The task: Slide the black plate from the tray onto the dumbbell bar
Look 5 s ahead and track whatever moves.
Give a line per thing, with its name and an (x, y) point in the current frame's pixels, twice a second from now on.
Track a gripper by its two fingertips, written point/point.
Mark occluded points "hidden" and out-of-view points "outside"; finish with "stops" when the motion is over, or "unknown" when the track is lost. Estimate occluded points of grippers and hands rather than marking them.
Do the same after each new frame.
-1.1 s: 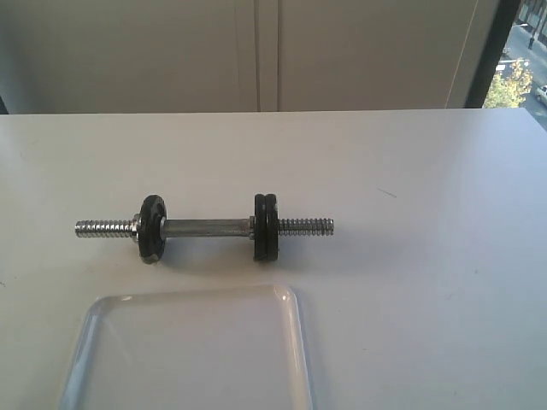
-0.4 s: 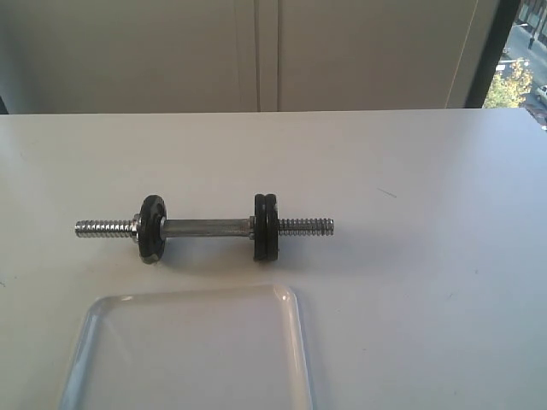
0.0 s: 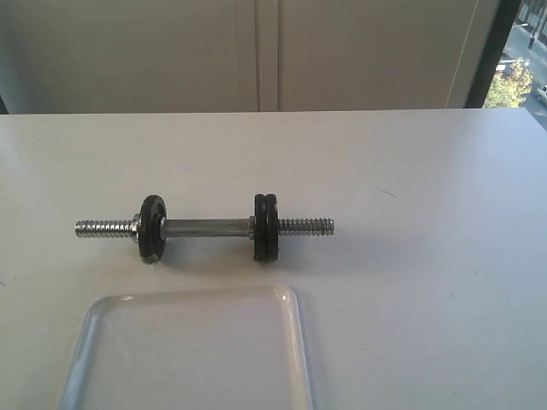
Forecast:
robot's right gripper: outside outside outside outside (540, 334)/(540, 334) outside outside stops

